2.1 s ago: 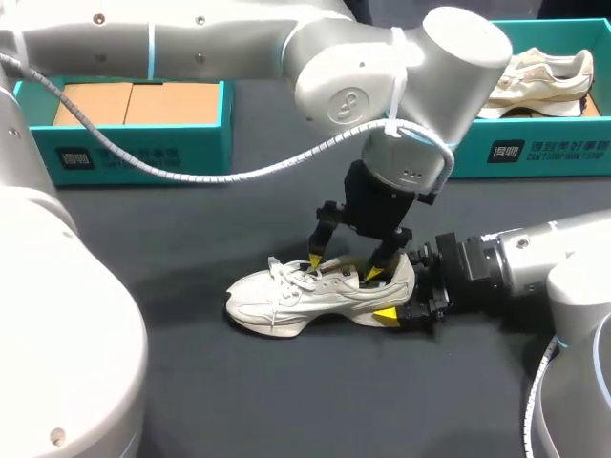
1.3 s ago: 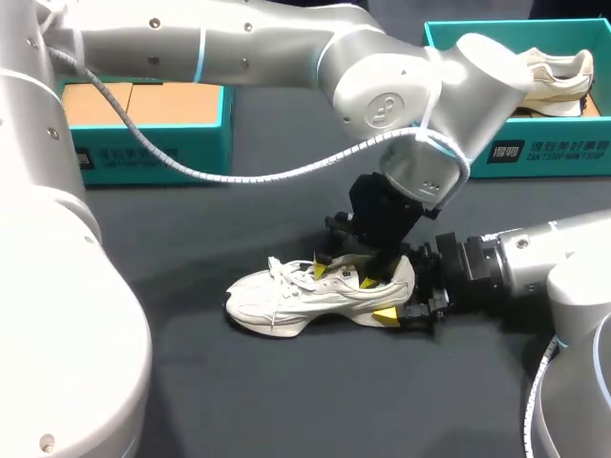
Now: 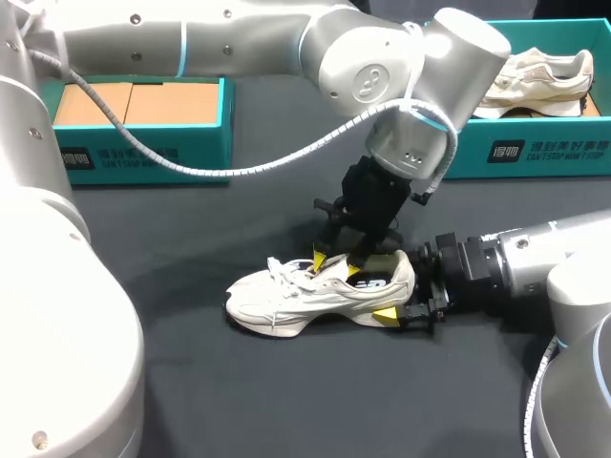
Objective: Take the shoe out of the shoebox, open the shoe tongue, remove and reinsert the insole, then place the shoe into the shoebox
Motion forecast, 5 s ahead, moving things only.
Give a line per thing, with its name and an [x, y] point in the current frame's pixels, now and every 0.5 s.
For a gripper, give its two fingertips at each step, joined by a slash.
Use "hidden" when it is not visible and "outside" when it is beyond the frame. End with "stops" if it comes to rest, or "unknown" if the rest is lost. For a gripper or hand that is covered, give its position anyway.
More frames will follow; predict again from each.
robot's left gripper: [319, 268]/[339, 276] [329, 274]/[335, 276] [315, 262]/[337, 271] [333, 269]/[338, 271] [326, 269]/[328, 270] [289, 271]/[290, 272] [259, 285]/[261, 285] [248, 296]/[251, 296] [227, 300]/[252, 299] [230, 264]/[258, 264] [256, 223]/[280, 228]

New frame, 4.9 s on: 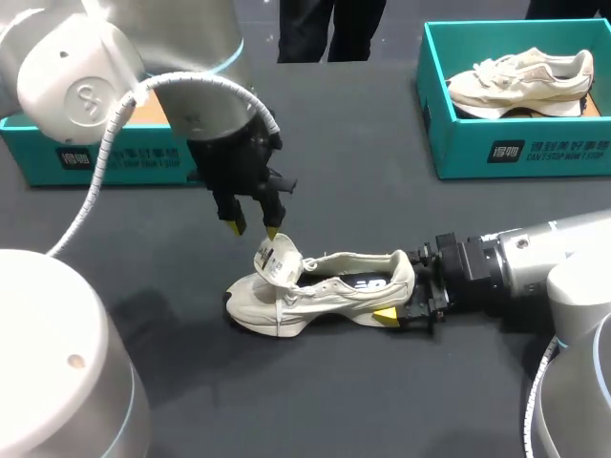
robot's left gripper: [248, 229]/[275, 233] [302, 213]/[302, 214] [328, 203]/[328, 203] [338, 222]/[338, 222] [346, 241]/[346, 241] [352, 267]/[352, 267] [366, 276]/[366, 276] [360, 288]/[360, 288] [343, 299]/[343, 299] [332, 306]/[333, 311] [334, 295]/[337, 313]

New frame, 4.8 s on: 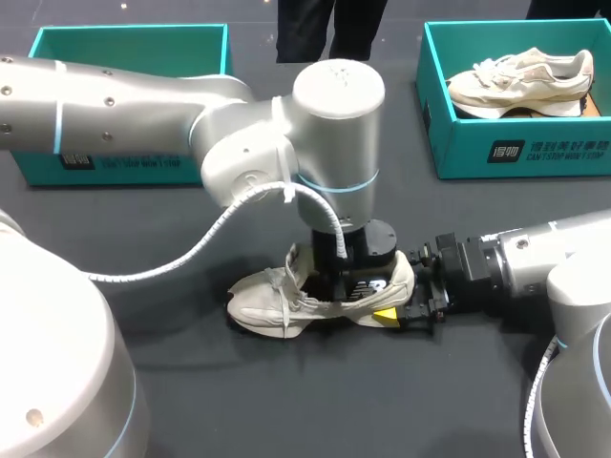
blue and black insole: [325, 293] [325, 292] [325, 290] [323, 287] [321, 282] [321, 279] [323, 276] [329, 273] [337, 271] stops
robot's left gripper: [333, 296]/[336, 312] [335, 293]/[339, 309] [337, 292]/[338, 293] [337, 286]/[338, 288] [322, 272]/[322, 273] [329, 268]/[329, 268] [326, 262]/[327, 262] [346, 260]/[346, 261] [353, 252]/[359, 267] [356, 247]/[367, 276] [359, 240]/[373, 270]

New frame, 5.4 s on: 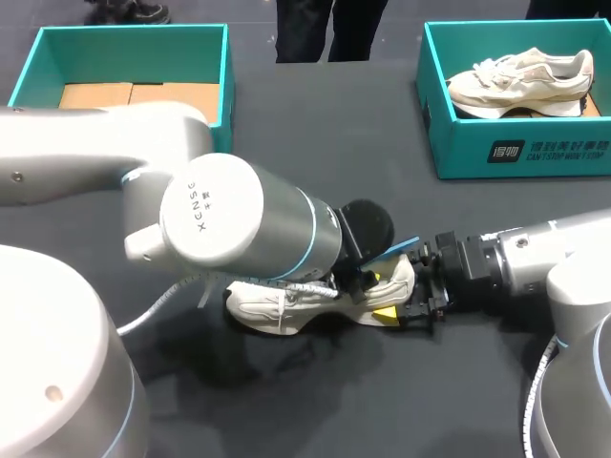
blue and black insole: [337, 271] [337, 271] [338, 270] [346, 264] [354, 258] [372, 235] [384, 205] [375, 176] [367, 153] [353, 119] [338, 105]
robot's left gripper: [360, 248]/[374, 276] [366, 250]/[378, 272] [373, 254]/[381, 269] [377, 257]/[379, 259] [390, 241]/[392, 243] [410, 217]/[412, 219] [423, 186]/[424, 188] [406, 157]/[406, 159] [400, 128]/[401, 131] [374, 91]/[374, 93] [364, 64]/[364, 65]

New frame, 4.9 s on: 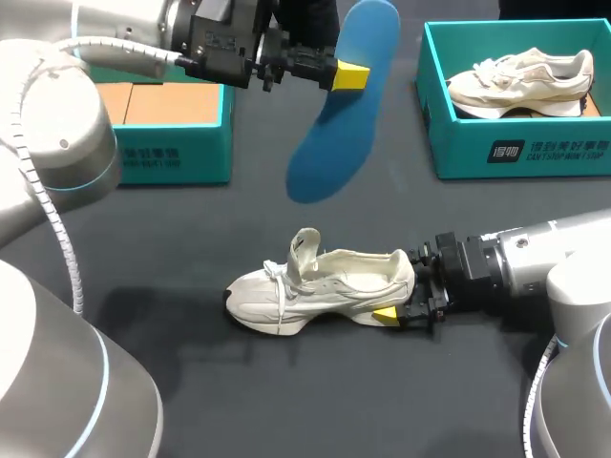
blue and black insole: [343, 107] [321, 98] [317, 96] [300, 99] [292, 114] [289, 116] stops
robot's left gripper: [367, 73]/[367, 74] [341, 55]/[342, 56] [336, 40]/[337, 41] [316, 37]/[316, 38] [306, 47]/[306, 48] [302, 51]/[302, 52] stops
robot's right gripper: [374, 313]/[370, 275] [374, 314]/[370, 275] [374, 314]/[370, 275] [374, 314]/[370, 275] [374, 314]/[370, 275] [375, 314]/[370, 276] [383, 319]/[378, 277] [399, 315]/[396, 274] [402, 305]/[401, 265] [393, 304]/[396, 263] [391, 301]/[394, 260]

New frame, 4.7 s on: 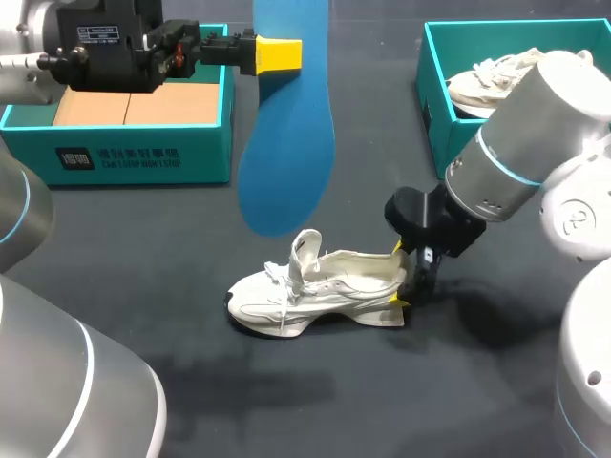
white sneaker: [323, 292] [323, 292] [323, 292] [323, 292] [323, 292] [323, 292] [323, 292] [323, 292] [319, 290] [315, 283] [314, 274]
robot's right gripper: [393, 302]/[396, 262] [385, 297]/[391, 257] [373, 296]/[380, 253] [367, 291]/[374, 248] [361, 274]/[362, 230] [350, 276]/[350, 234] [344, 280]/[343, 244] [343, 280]/[342, 264] [342, 276]/[342, 275] [338, 267]/[338, 266] [335, 266]/[336, 265]

